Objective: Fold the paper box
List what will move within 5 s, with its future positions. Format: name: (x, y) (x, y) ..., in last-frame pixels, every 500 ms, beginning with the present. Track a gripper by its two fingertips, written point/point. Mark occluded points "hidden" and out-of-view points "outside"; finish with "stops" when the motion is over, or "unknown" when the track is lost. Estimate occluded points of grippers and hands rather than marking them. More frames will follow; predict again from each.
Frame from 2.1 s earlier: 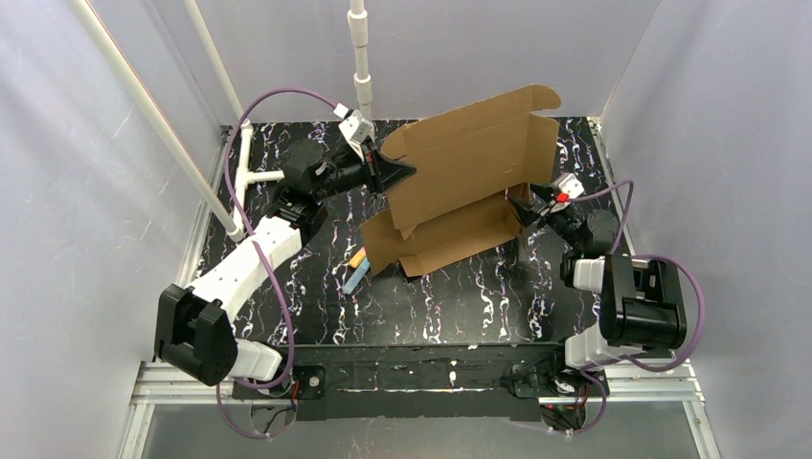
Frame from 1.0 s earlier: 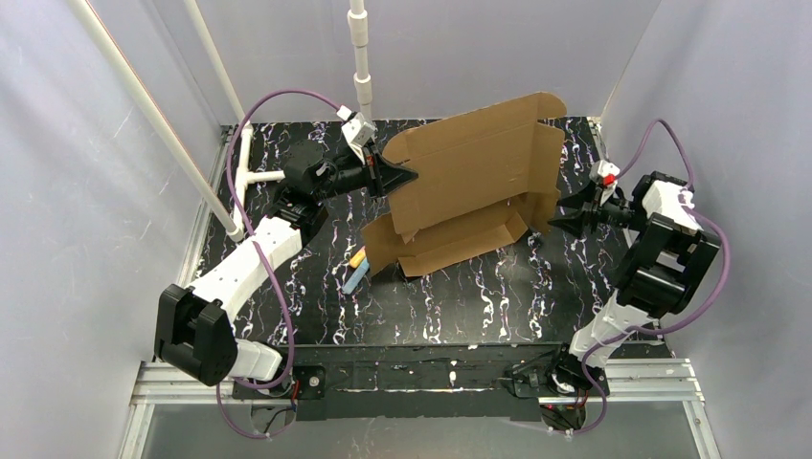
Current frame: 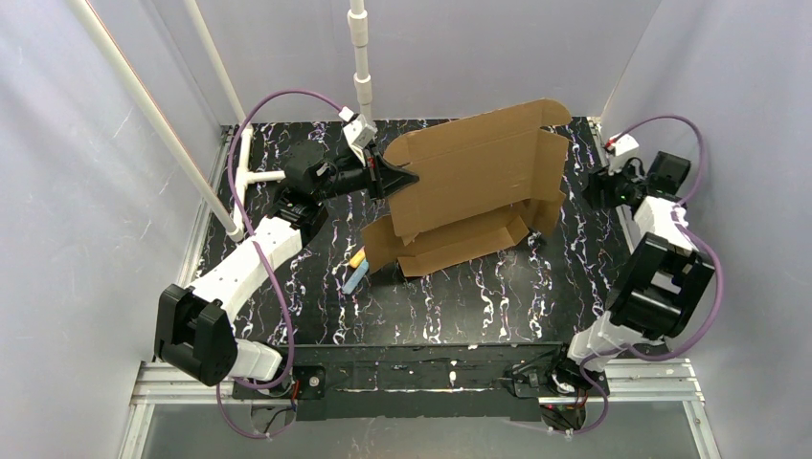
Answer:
brown cardboard box: (468, 188) (467, 190) (466, 193) (466, 196) (466, 197) (465, 195) (462, 191) (457, 187) (452, 184) (448, 180) (450, 175)
robot's right gripper: (581, 191)/(603, 182) (538, 202)/(552, 184) (528, 228)/(536, 207) (526, 232)/(536, 208) (521, 246)/(529, 222) (518, 252)/(527, 229) (513, 232)/(526, 218) (499, 225)/(511, 213) (505, 210)/(505, 209) (499, 203)/(499, 202) (507, 194)/(508, 193)

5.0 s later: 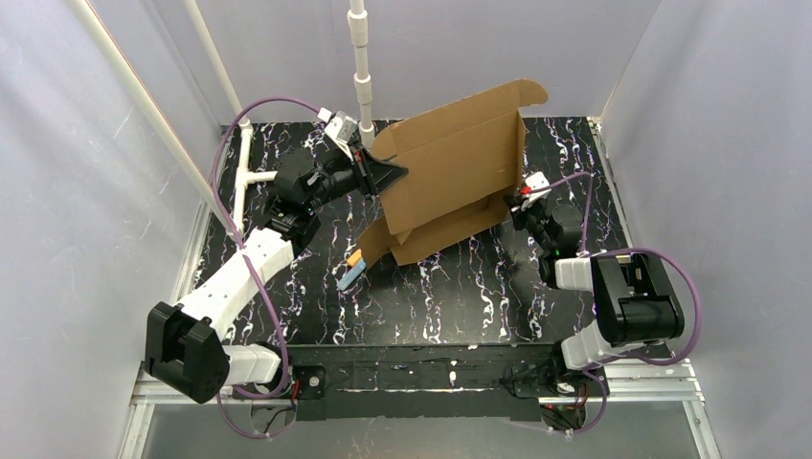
brown cardboard box: (450, 175) (448, 177) (447, 176) (442, 174) (461, 206) (481, 246) (485, 239) (483, 235) stops
robot's left gripper: (405, 168)/(405, 168) (409, 167)/(409, 167) (409, 166)/(409, 166) (400, 158)/(404, 161) (382, 167)/(394, 175) (363, 214)/(382, 221) (363, 283)/(379, 277) (389, 297)/(406, 289) (392, 297)/(409, 289) (386, 255)/(397, 255) (416, 242)/(416, 242)
robot's right gripper: (506, 195)/(507, 195) (496, 200)/(503, 196) (492, 192)/(495, 190) (502, 184)/(502, 184) (548, 226)/(549, 226) (556, 262)/(556, 262) (539, 260)/(559, 259) (551, 254)/(570, 252) (549, 248)/(550, 248) (540, 235)/(568, 224) (498, 315)/(489, 285)

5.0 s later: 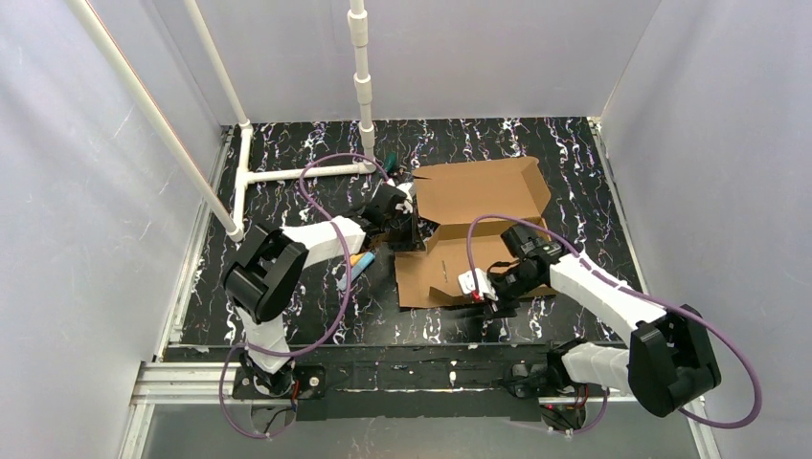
brown cardboard box: (481, 233) (478, 228) (484, 225) (488, 222) (489, 222) (491, 222) (493, 221) (495, 219) (498, 219) (495, 220) (483, 221)
robot's left gripper: (425, 247)/(425, 247) (444, 236)/(444, 236) (447, 233)/(448, 233) (443, 225)/(444, 225) (402, 256)/(404, 256) (433, 284)/(434, 284) (448, 281)/(449, 281) (447, 267)/(449, 267) (446, 271)/(448, 271) (447, 270)/(449, 270) (440, 277)/(443, 277)
robot's right gripper: (483, 320)/(476, 300) (474, 305)/(472, 300) (472, 305)/(472, 302) (474, 299)/(473, 298) (471, 295)/(470, 293) (470, 295)/(470, 294) (470, 295)/(470, 295) (471, 298)/(471, 298) (478, 303)/(471, 277) (477, 284)/(476, 275) (469, 287)/(469, 286)

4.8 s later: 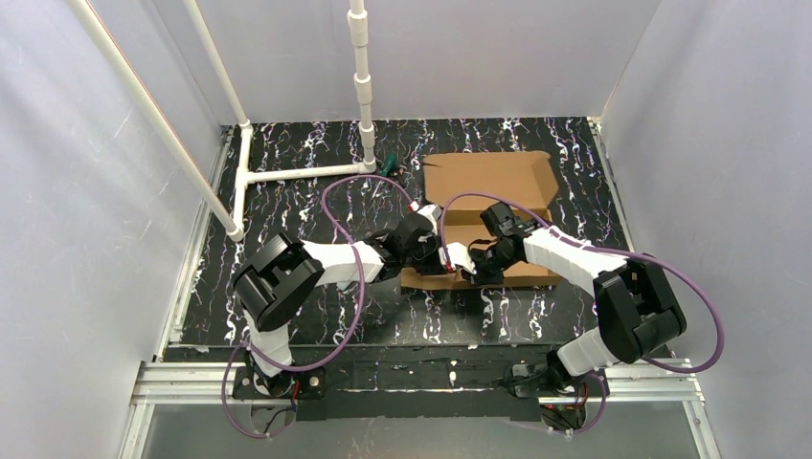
robot's left gripper: (456, 270)/(458, 270) (412, 259)/(423, 260) (387, 282)/(404, 279) (411, 268)/(411, 268) (420, 261)/(420, 261) (447, 256)/(447, 256) (442, 264)/(448, 263) (429, 253)/(438, 252) (414, 252)/(420, 251) (381, 262)/(385, 260) (382, 285)/(390, 282)

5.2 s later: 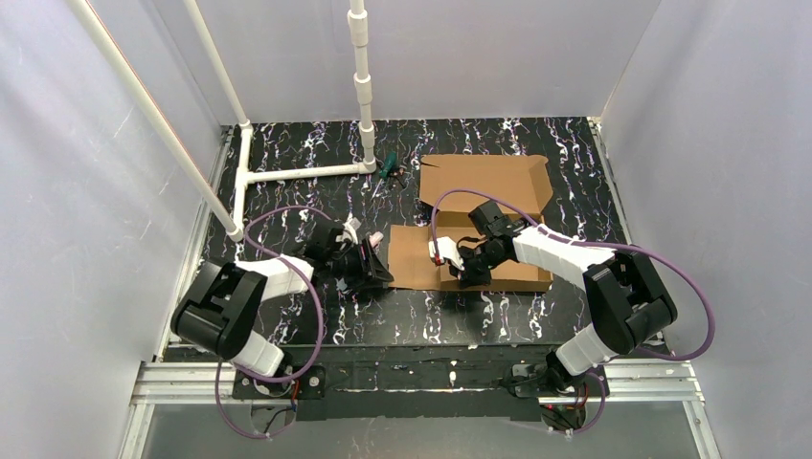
robot's left gripper: (385, 284)/(393, 281) (403, 270)/(403, 270) (421, 263)/(421, 263) (414, 254)/(414, 254) (417, 248)/(417, 248) (427, 248)/(429, 248) (429, 244)/(436, 242) (431, 243)/(436, 237) (433, 234)/(434, 230) (431, 243)/(433, 240) (426, 255)/(432, 247)
robot's right gripper: (459, 287)/(459, 287) (459, 287)/(459, 287) (461, 293)/(461, 287) (492, 282)/(492, 266) (495, 283)/(495, 283) stops

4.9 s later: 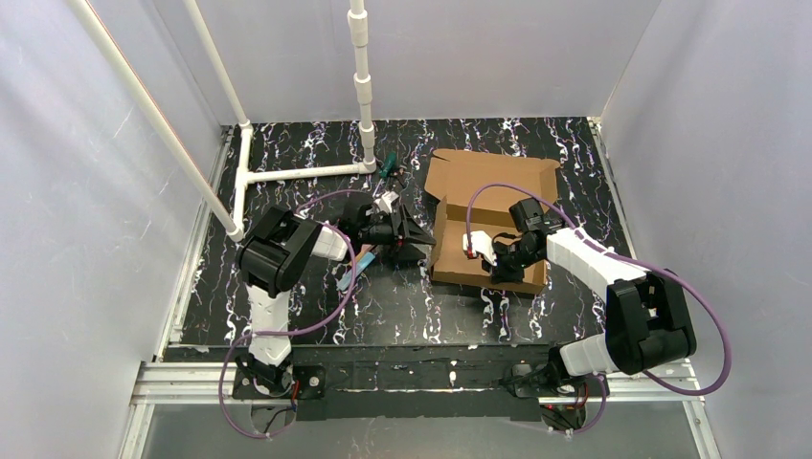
brown cardboard box: (491, 219) (491, 219) (491, 219) (491, 220) (490, 221) (491, 222) (488, 224) (487, 224) (480, 222) (469, 221) (469, 221)
robot's left gripper: (428, 257)/(436, 246) (426, 256)/(442, 244) (424, 249)/(446, 242) (426, 249)/(449, 248) (432, 253)/(444, 253) (428, 246)/(428, 246) (415, 241)/(429, 246) (423, 234)/(432, 237) (422, 238)/(422, 238) (400, 242)/(421, 247) (411, 248)/(412, 248)
robot's right gripper: (491, 282)/(491, 281) (490, 282)/(490, 281) (490, 282)/(490, 281) (490, 281)/(490, 281) (489, 281)/(489, 281) (476, 290)/(476, 284) stops

